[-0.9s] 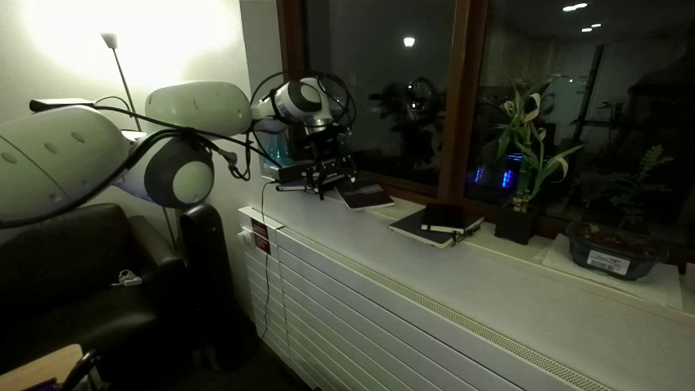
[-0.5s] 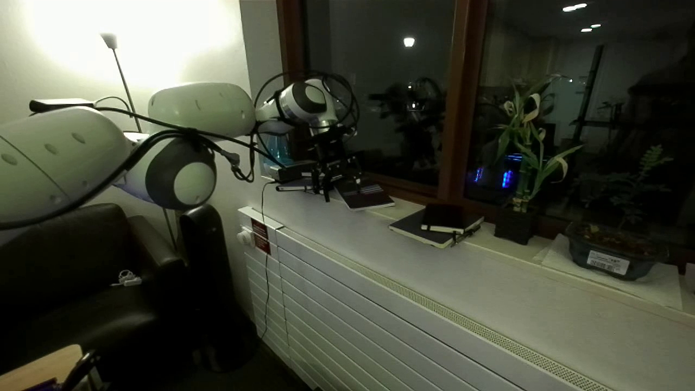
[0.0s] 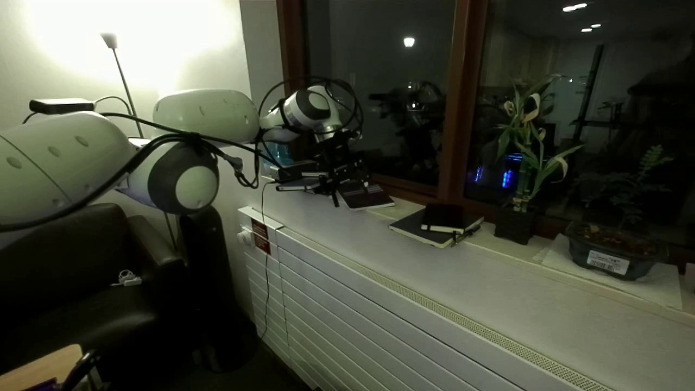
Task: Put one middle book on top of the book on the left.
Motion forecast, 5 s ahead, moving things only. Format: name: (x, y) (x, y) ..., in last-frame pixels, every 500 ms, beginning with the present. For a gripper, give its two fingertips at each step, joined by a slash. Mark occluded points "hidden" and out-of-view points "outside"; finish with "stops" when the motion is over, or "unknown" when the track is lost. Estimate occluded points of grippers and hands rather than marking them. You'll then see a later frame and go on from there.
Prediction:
dark book with striped cover: (364, 193) (366, 194) (366, 194) (366, 193) (373, 175) (398, 143) (398, 146) (394, 184) (380, 204) stops
gripper: (367, 196)/(340, 207) (377, 199)/(352, 213) (373, 199)/(352, 213) (366, 202)/(352, 211) (378, 174)/(375, 177) (412, 136)/(408, 140) (415, 131)/(410, 138) (415, 120)/(402, 141) (406, 120)/(388, 145) (373, 141)/(351, 158) (344, 152)/(316, 160)

